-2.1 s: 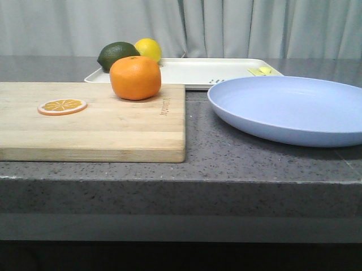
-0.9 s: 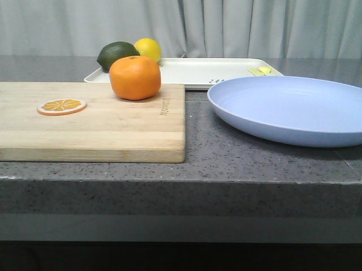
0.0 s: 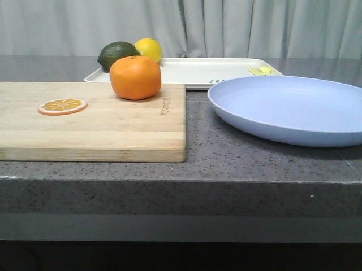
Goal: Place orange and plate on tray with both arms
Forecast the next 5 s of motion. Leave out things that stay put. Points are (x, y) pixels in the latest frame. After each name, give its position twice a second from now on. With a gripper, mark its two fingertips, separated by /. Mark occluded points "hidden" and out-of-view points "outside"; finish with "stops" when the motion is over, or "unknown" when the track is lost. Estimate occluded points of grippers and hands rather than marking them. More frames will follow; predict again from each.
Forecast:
whole orange: (136, 78) (136, 78) (136, 78) (136, 78) (136, 78) (137, 76) (143, 71) (226, 30) (257, 59) (289, 87) (296, 94)
left gripper: outside outside outside outside (97, 36)/(152, 46) (116, 71)/(166, 86) (118, 70)/(172, 88) (202, 28)/(262, 42) (233, 33)/(302, 46) (264, 39)/(342, 49) outside

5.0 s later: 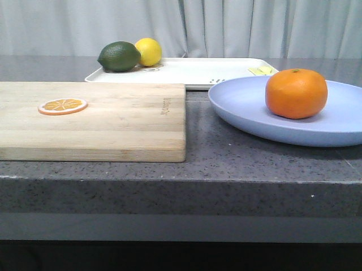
whole orange: (296, 94) (296, 94) (296, 94) (296, 94) (296, 94) (295, 94) (292, 93) (292, 93) (293, 92) (270, 82) (231, 65)
light blue plate: (299, 111) (299, 111) (299, 111) (299, 111) (299, 111) (297, 110) (294, 110) (294, 109) (294, 107) (271, 95) (232, 75)

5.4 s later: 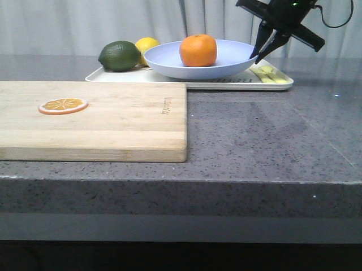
whole orange: (199, 51) (198, 54) (196, 60) stops
light blue plate: (201, 59) (201, 62) (200, 68) stops

